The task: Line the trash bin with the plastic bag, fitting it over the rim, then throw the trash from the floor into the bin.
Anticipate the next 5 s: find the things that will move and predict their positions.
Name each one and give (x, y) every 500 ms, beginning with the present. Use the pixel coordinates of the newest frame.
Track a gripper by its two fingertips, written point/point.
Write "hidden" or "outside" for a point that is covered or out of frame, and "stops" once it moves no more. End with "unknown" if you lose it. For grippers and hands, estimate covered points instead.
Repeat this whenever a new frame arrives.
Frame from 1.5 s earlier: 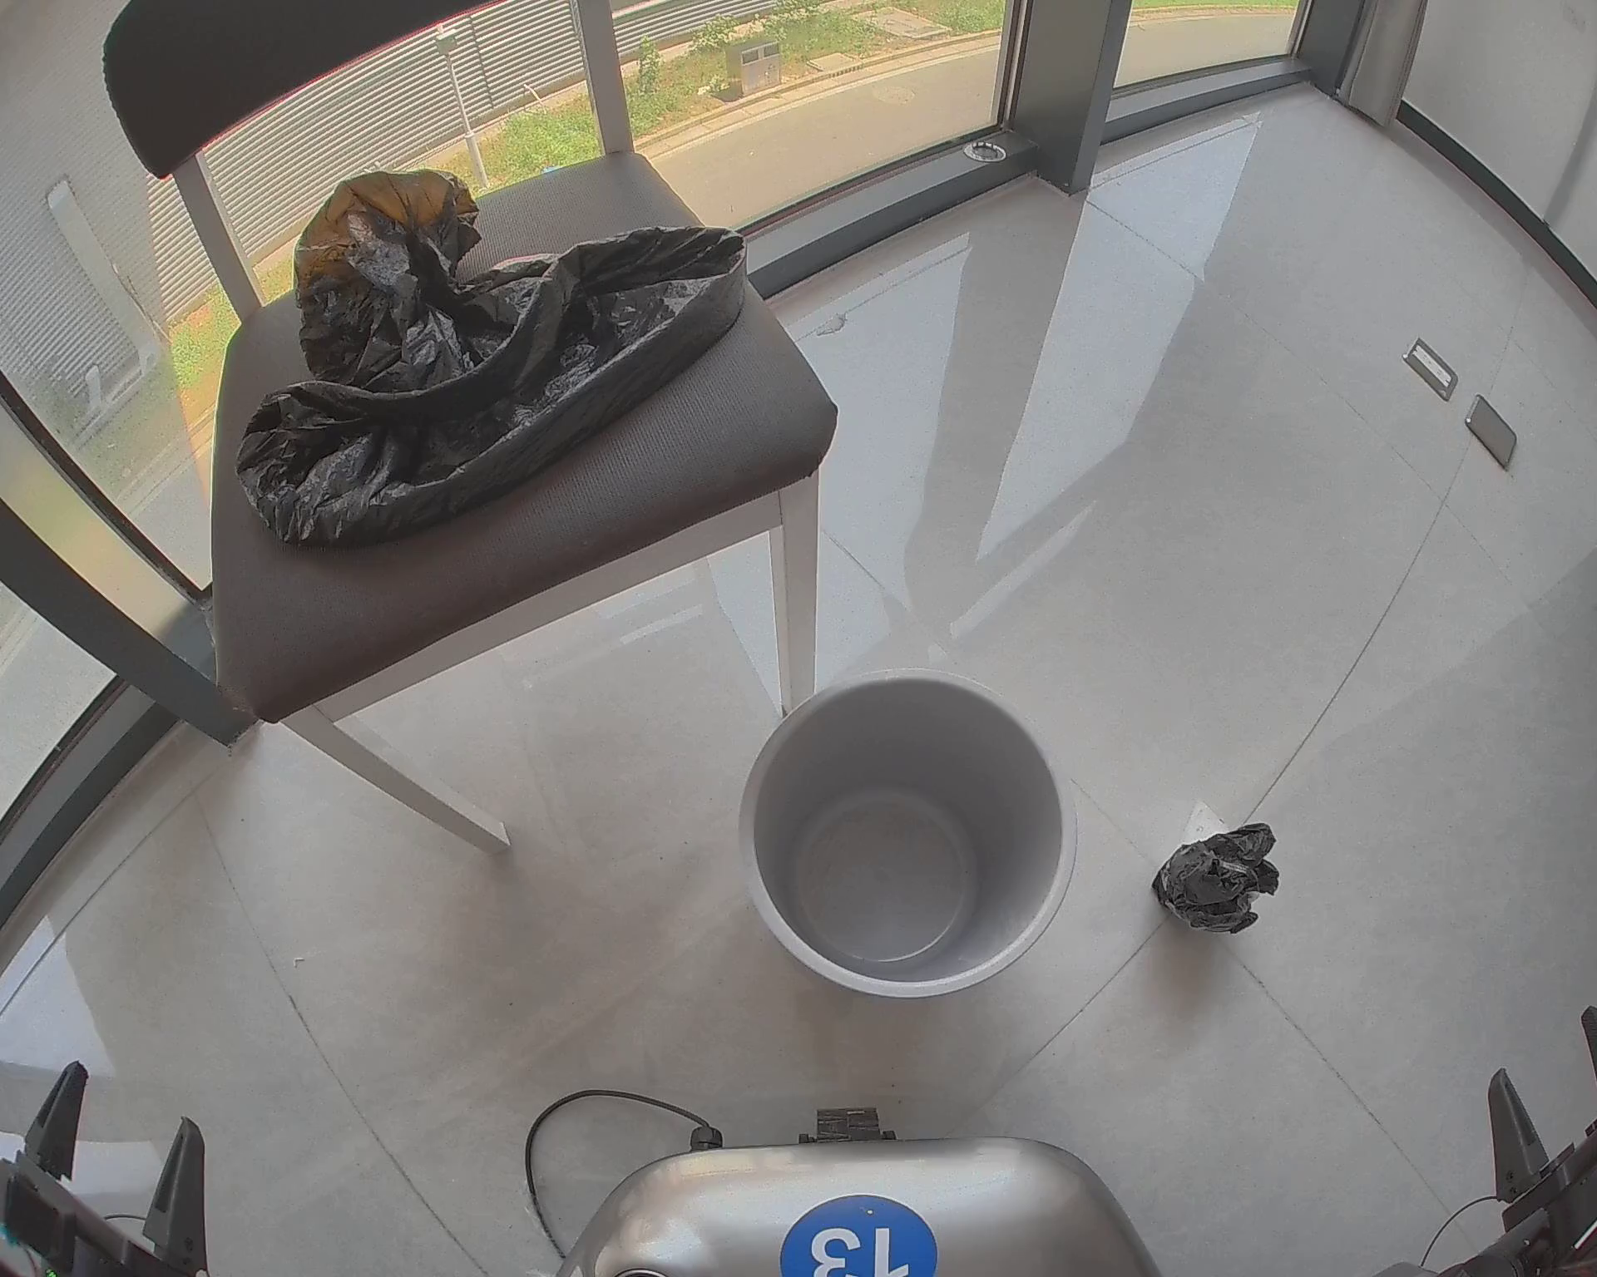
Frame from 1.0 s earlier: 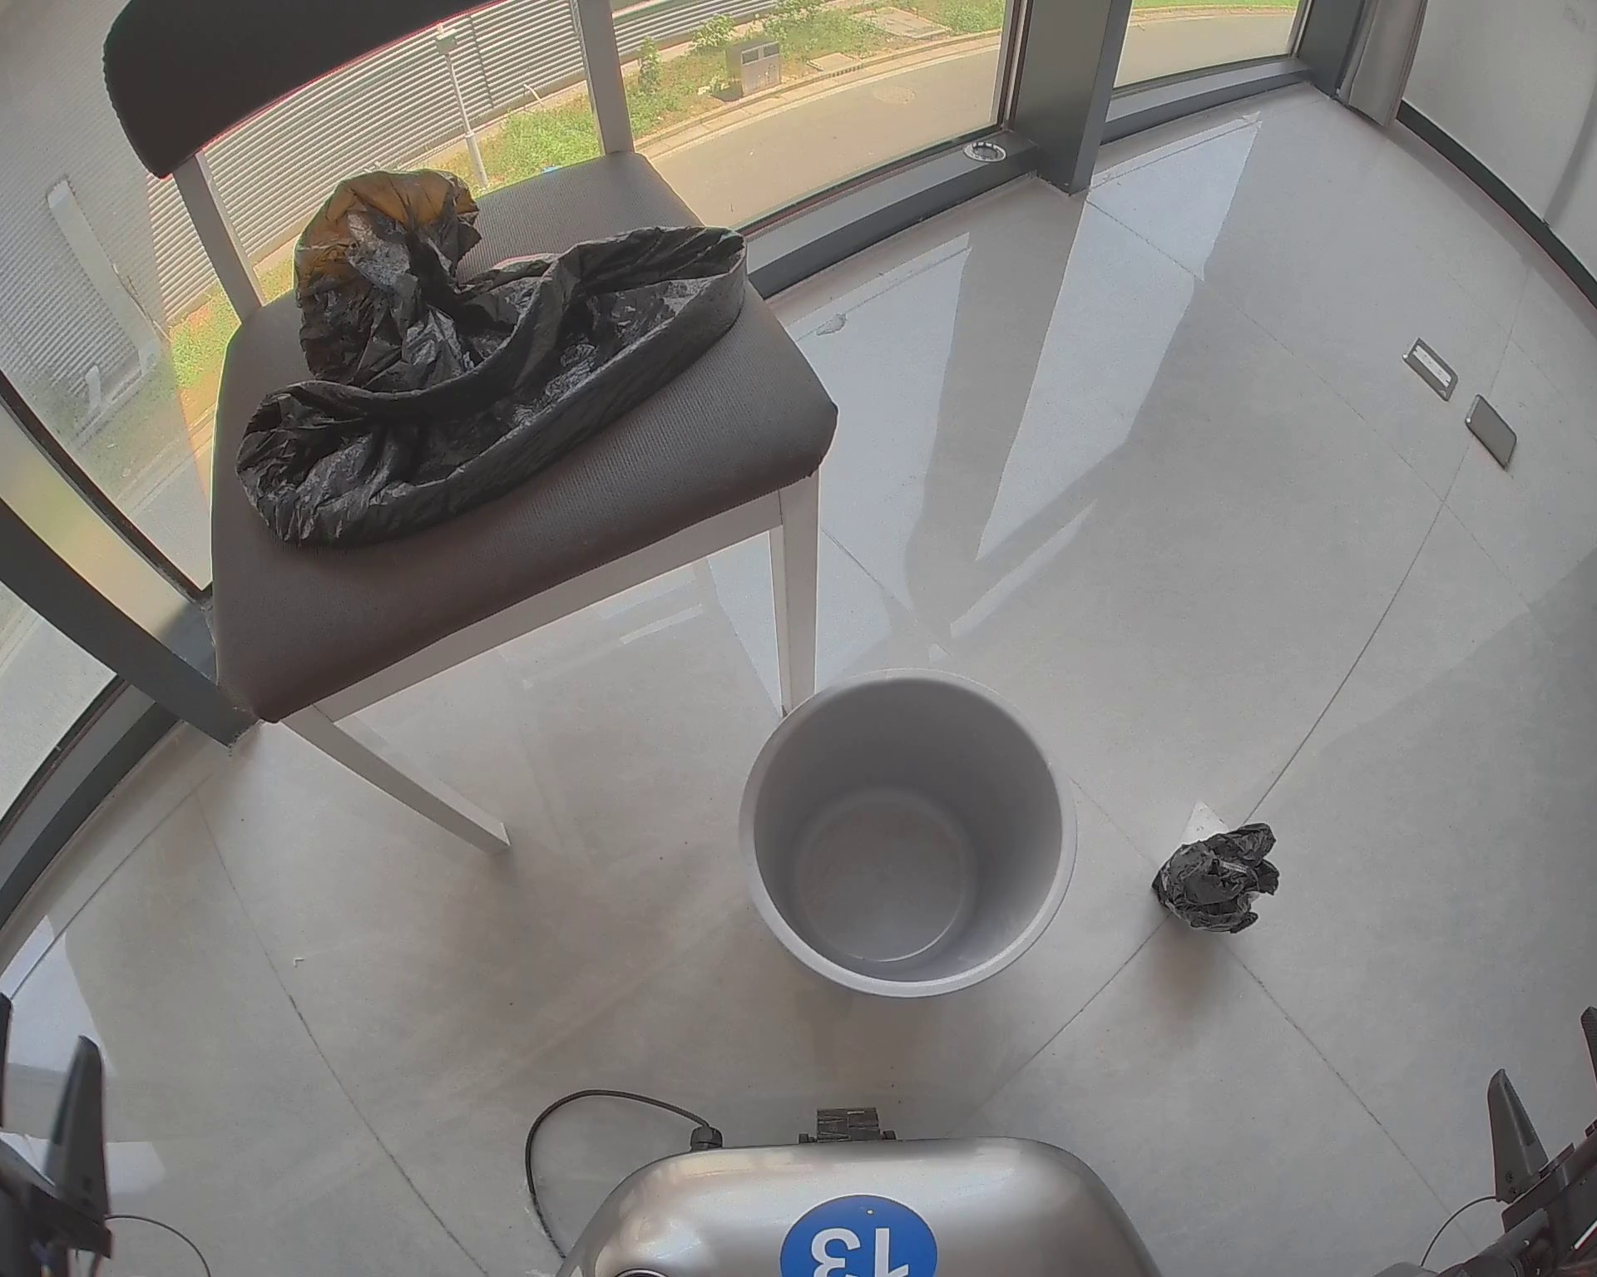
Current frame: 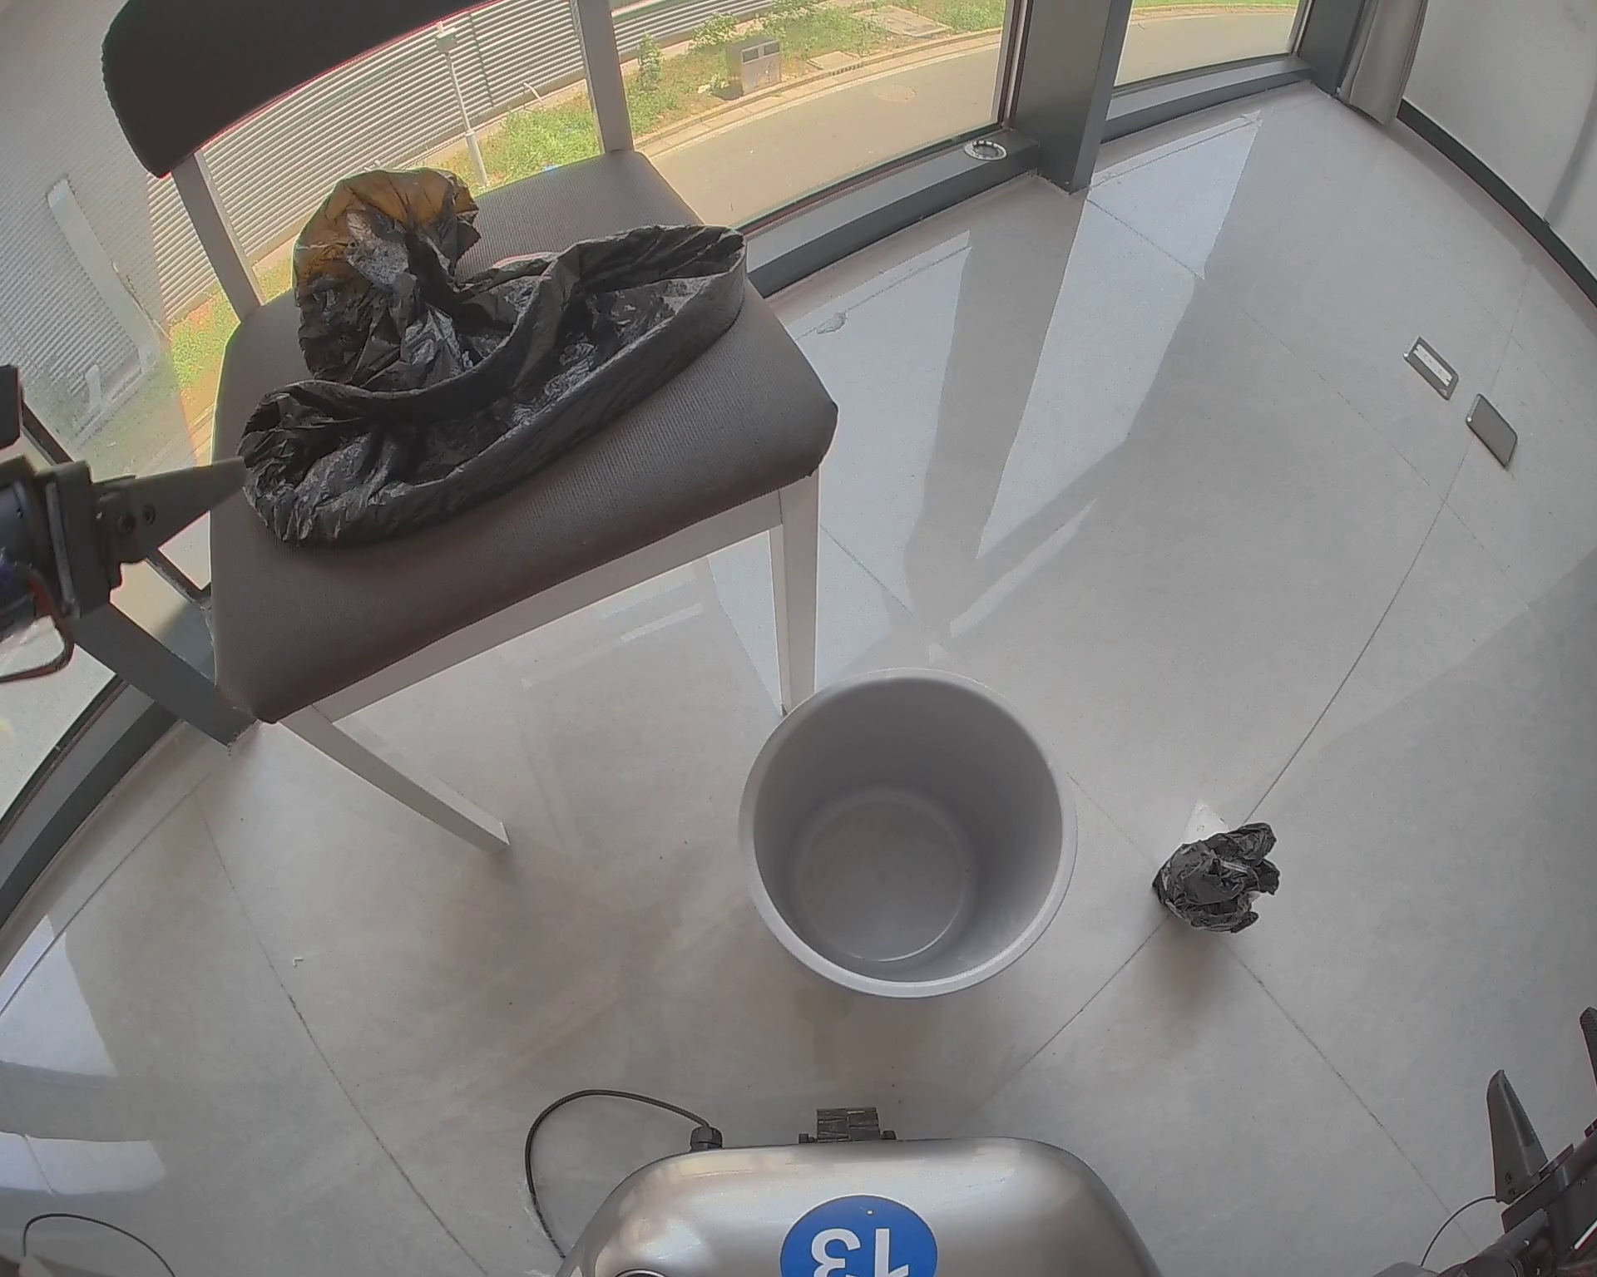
black plastic bag: (464, 364) (464, 364) (464, 364) (464, 364) (464, 364) (464, 365) (477, 365) (534, 360) (561, 376) (602, 389) (679, 352)
robot's left gripper: (135, 488)/(238, 481) (157, 461)/(258, 428) (195, 439)/(295, 405) (235, 447)/(336, 417) (237, 470)/(338, 442) (241, 473)/(328, 449) (292, 452)/(296, 451) (378, 431)/(383, 431) (413, 412)/(419, 414) (483, 401)/(488, 402) (617, 222)/(624, 221)
robot's right gripper: (1506, 1070)/(1588, 1014) (1505, 1070)/(1587, 1014) (1506, 1069)/(1588, 1013) (1506, 1069)/(1588, 1013) (1506, 1069)/(1588, 1014) (1506, 1069)/(1588, 1014) (1506, 1070)/(1588, 1013) (1498, 1073)/(1581, 1016) (1494, 1076)/(1578, 1016) (1479, 1092)/(1566, 1016) (1520, 990)/(1563, 911)

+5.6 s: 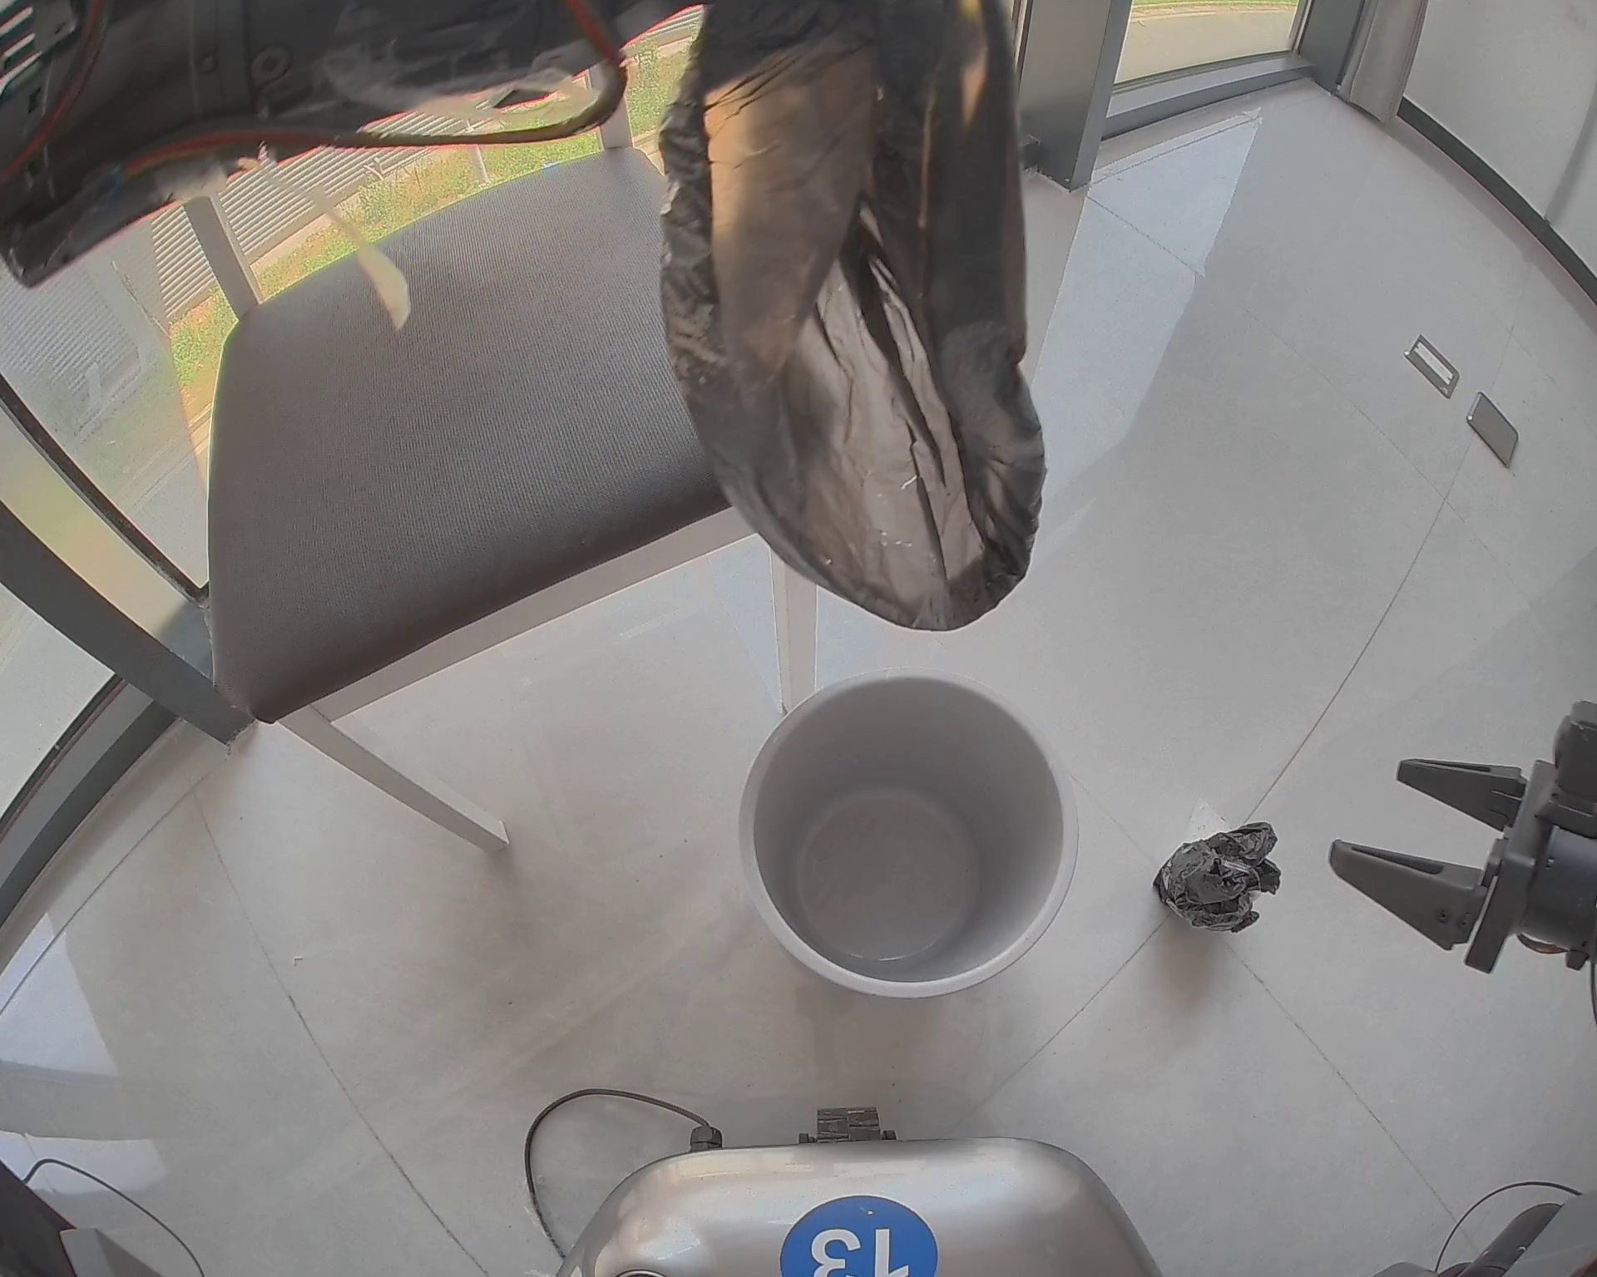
black plastic bag: (856, 274) (1033, 291) (1096, 304) (1128, 309) (1151, 321) (1160, 337) (1096, 574) (976, 811) (905, 915) (950, 953) (969, 908)
robot's left gripper: outside outside outside outside outside outside (1090, 361)/(1102, 361) (886, 648)/(897, 650) (827, 772)/(838, 776) (926, 811)/(935, 814) (852, 763)/(859, 764)
robot's right gripper: (1340, 845)/(1403, 771) (1223, 726)/(1298, 651) (1124, 720)/(1206, 636) (1071, 668)/(1159, 596) (1051, 596)/(1142, 533) (1102, 606)/(1106, 604) (1167, 806)/(1170, 803) (1092, 1004)/(1095, 999) (1028, 1084)/(1030, 1080) (1071, 1111)/(1074, 1108) (1085, 1019)/(1088, 1017)

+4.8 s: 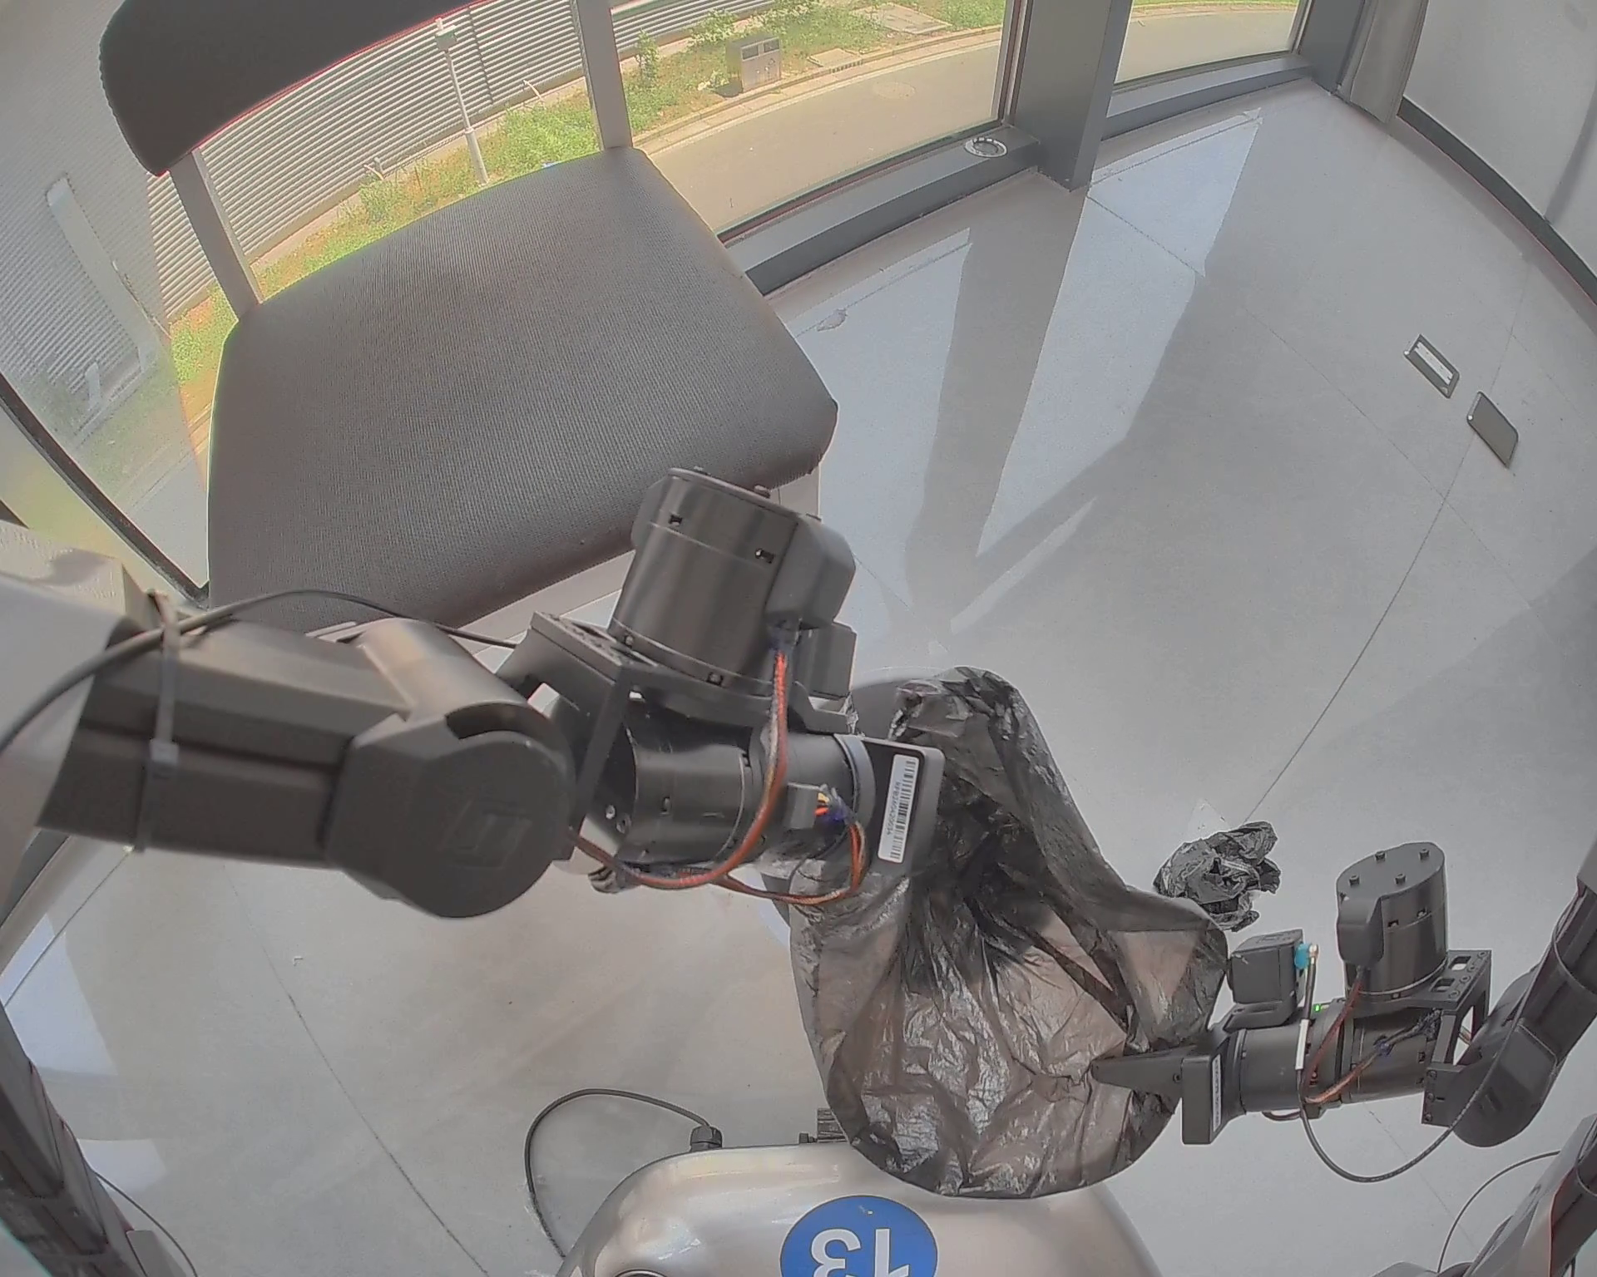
black plastic bag: (991, 943) (936, 855) (940, 813) (925, 797) (910, 785) (907, 796) (908, 805) (911, 813) (911, 816) (908, 826) (925, 804)
robot's left gripper: (908, 796)/(916, 797) (780, 710)/(787, 710) (755, 680)/(762, 680) (730, 667)/(737, 667) (733, 636)/(739, 636) (712, 672)/(719, 672) (636, 697)/(772, 692) (634, 679)/(786, 676) (661, 651)/(843, 653) (647, 613)/(834, 605) (641, 621)/(827, 613)
robot's right gripper: (1095, 1071)/(1099, 1069) (1064, 946)/(1067, 944) (1088, 868)/(1091, 867) (1078, 838)/(1091, 833) (1035, 842)/(1112, 809) (1029, 847)/(1107, 811) (1031, 839)/(1110, 802) (1014, 807)/(1094, 733) (974, 765)/(1053, 674) (975, 751)/(990, 734) (1014, 641)/(1018, 637)

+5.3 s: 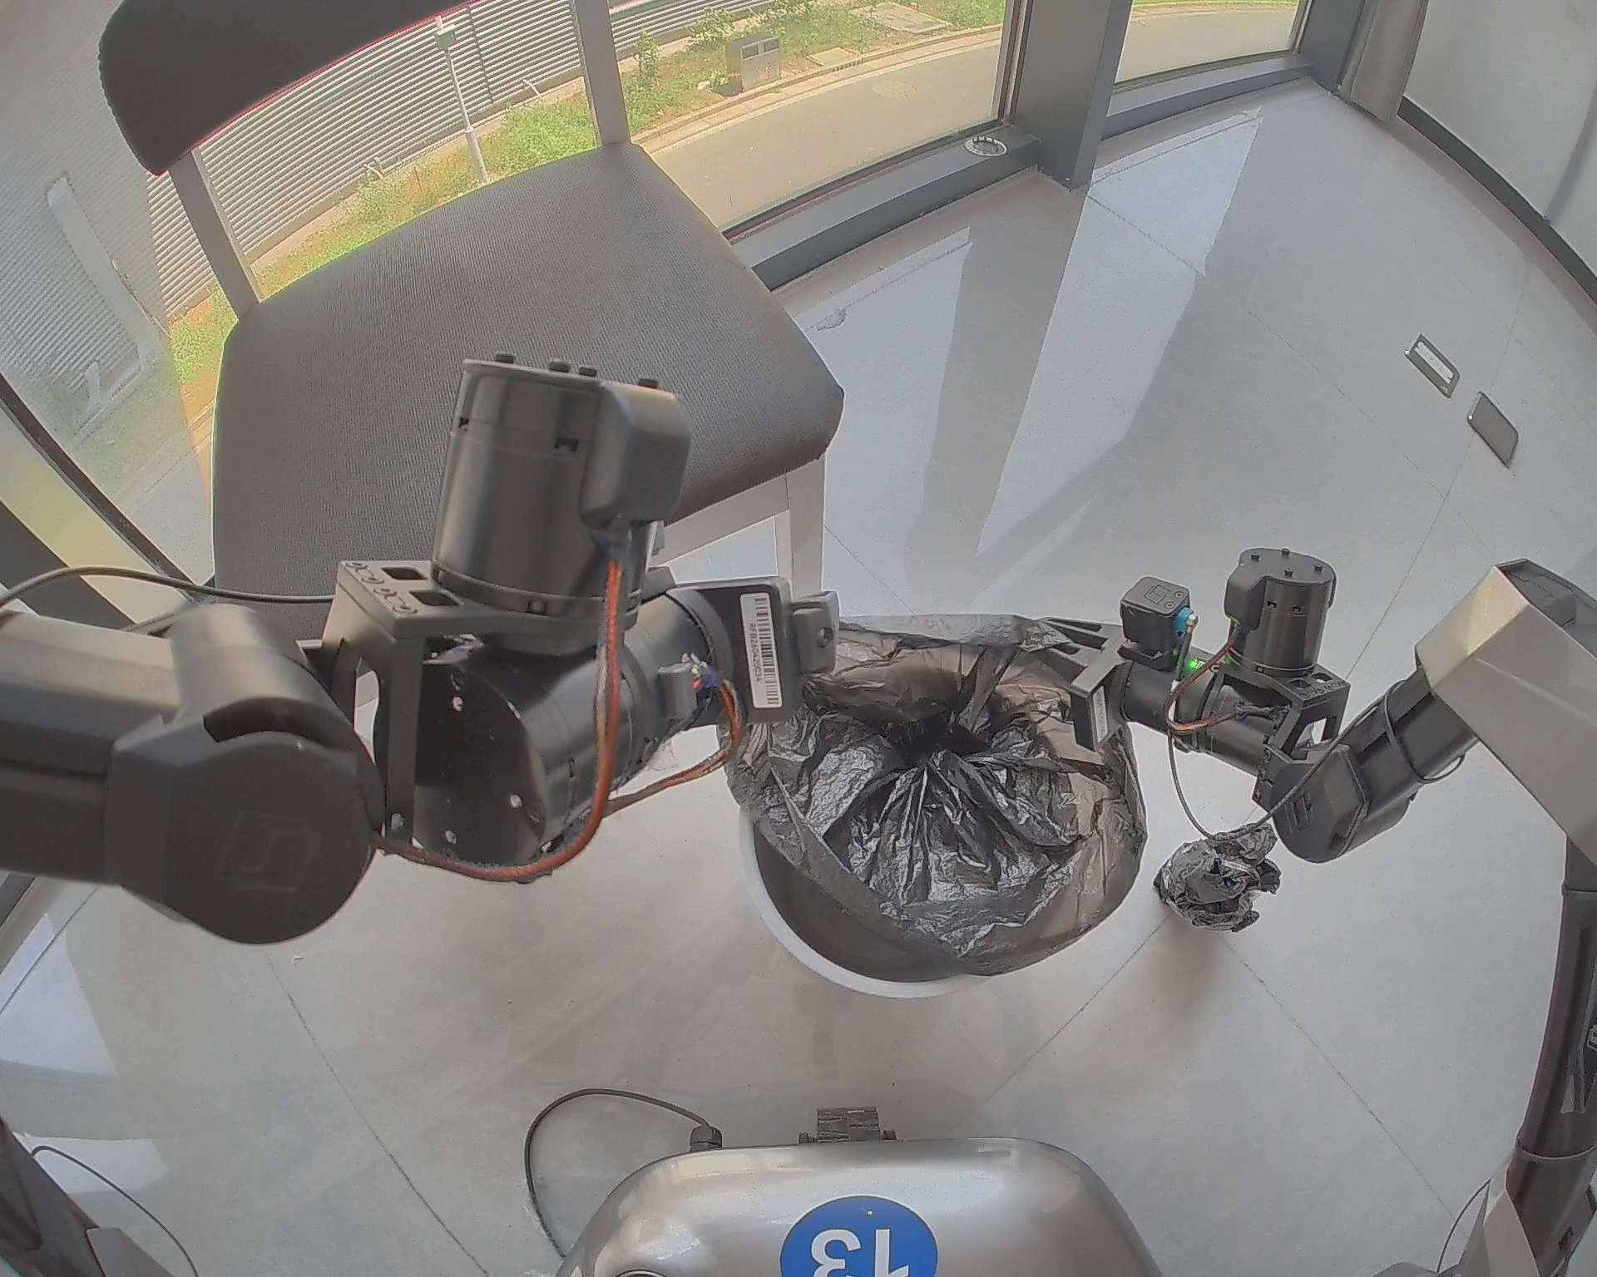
black plastic bag: (936, 791) (920, 807) (915, 810) (912, 811) (908, 816) (897, 831) stops
robot's left gripper: (642, 624)/(829, 615) (624, 645)/(809, 635) (646, 636)/(830, 626) (647, 605)/(834, 589) (648, 600)/(834, 583) (645, 605)/(832, 588) (644, 606)/(831, 588) (635, 606)/(819, 588) (632, 618)/(816, 604) (657, 654)/(841, 651) (627, 699)/(803, 714)
robot's right gripper: (1025, 638)/(1037, 627) (960, 655)/(1048, 583) (854, 905)/(938, 795) (803, 996)/(879, 885) (797, 1005)/(862, 909) (792, 965)/(796, 959) (733, 1024)/(747, 998) (753, 975)/(831, 864) (1094, 782)/(1177, 719) (1204, 828)/(1281, 776) (1225, 869)/(1299, 823)

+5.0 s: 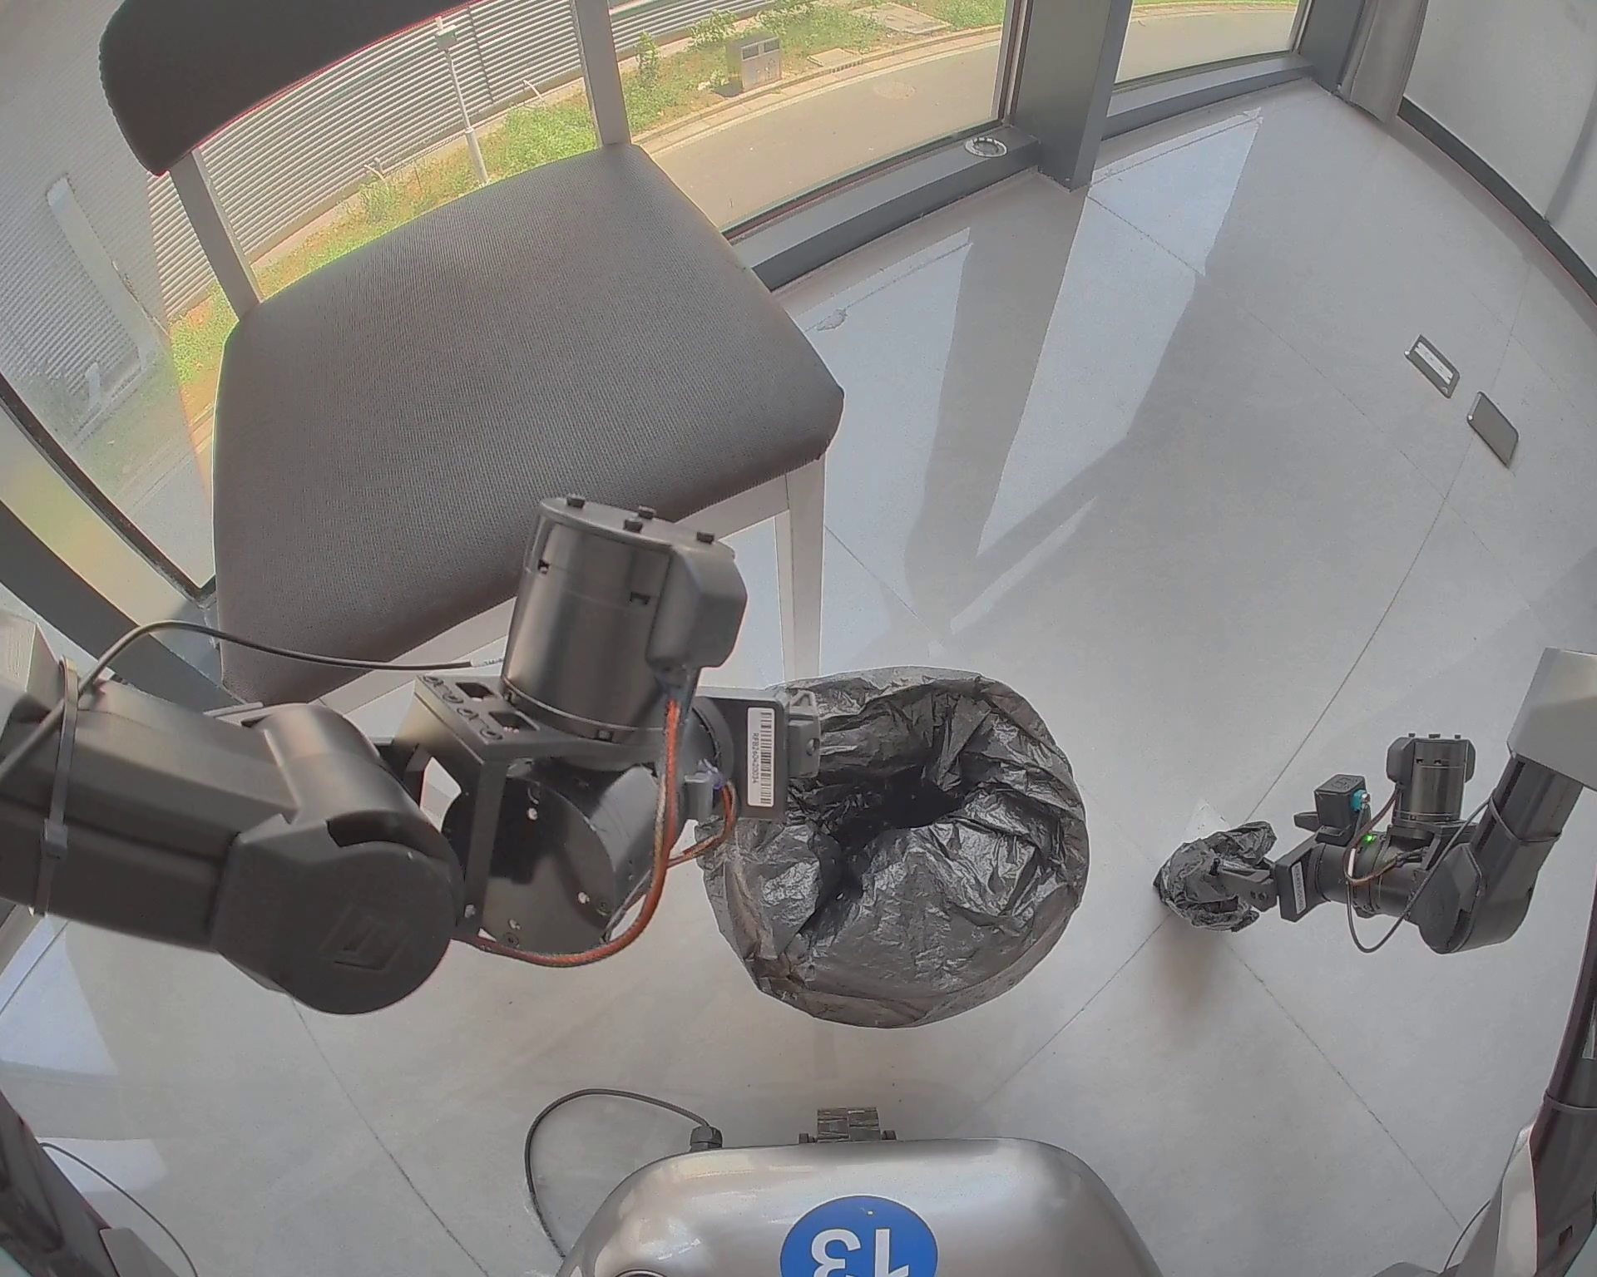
crumpled black and white trash: (1215, 875) (1215, 875) (1200, 774) (1185, 672) (1135, 592) (1004, 656) (947, 746) (918, 814) (895, 839) stops
robot's left gripper: (627, 699)/(803, 714) (612, 701)/(786, 714) (612, 697)/(787, 708) (603, 712)/(776, 725) (580, 765)/(751, 788) (544, 790)/(714, 817) (544, 778)/(715, 805) (537, 776)/(707, 802) (528, 776)/(697, 801) (519, 779)/(685, 802) (513, 779)/(680, 802)
robot's right gripper: (1225, 869)/(1299, 823) (1205, 898)/(1275, 854) (1230, 880)/(1234, 878) (1260, 752)/(1264, 749) (1136, 603)/(1141, 601) (983, 677)/(988, 673) (946, 778)/(951, 774) (926, 857)/(931, 852) (883, 881)/(887, 877) (884, 869)/(888, 865) (852, 877)/(930, 815)

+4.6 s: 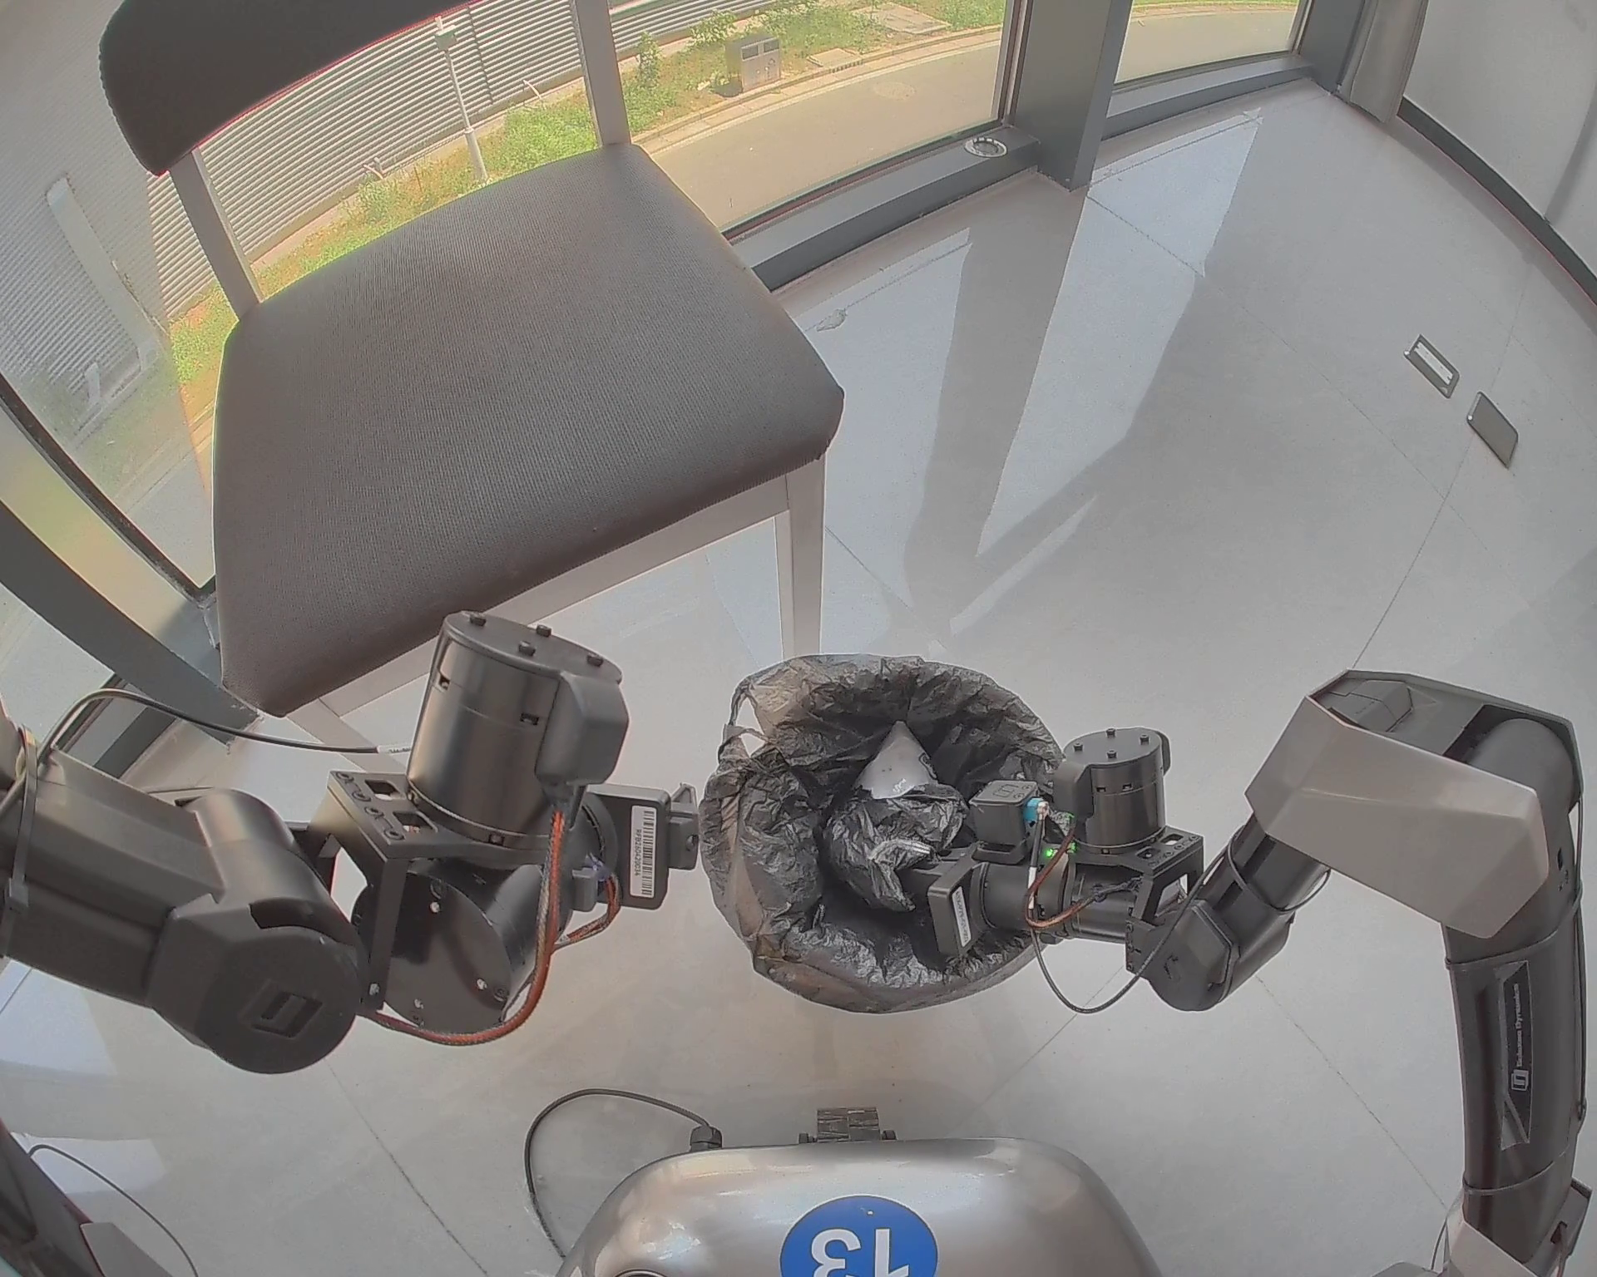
robot's left gripper: (518, 780)/(685, 804) (513, 778)/(679, 802) (515, 778)/(683, 802) (507, 797)/(675, 826) (479, 799)/(646, 827) (421, 791)/(603, 802) (149, 797)/(289, 782) outside/(58, 926) (13, 1028)/(116, 1050) (91, 1062)/(211, 1131) (83, 1059)/(201, 1124)
robot's right gripper: (885, 867)/(889, 863) (859, 863)/(938, 801) (925, 799)/(1008, 738) (1021, 829)/(1103, 765) (1199, 864)/(1279, 792) (1304, 864)/(1386, 792) (1365, 870)/(1449, 795) (1406, 915)/(1493, 831) (1501, 995)/(1586, 912) (1522, 1054)/(1595, 967) (1523, 1045)/outside

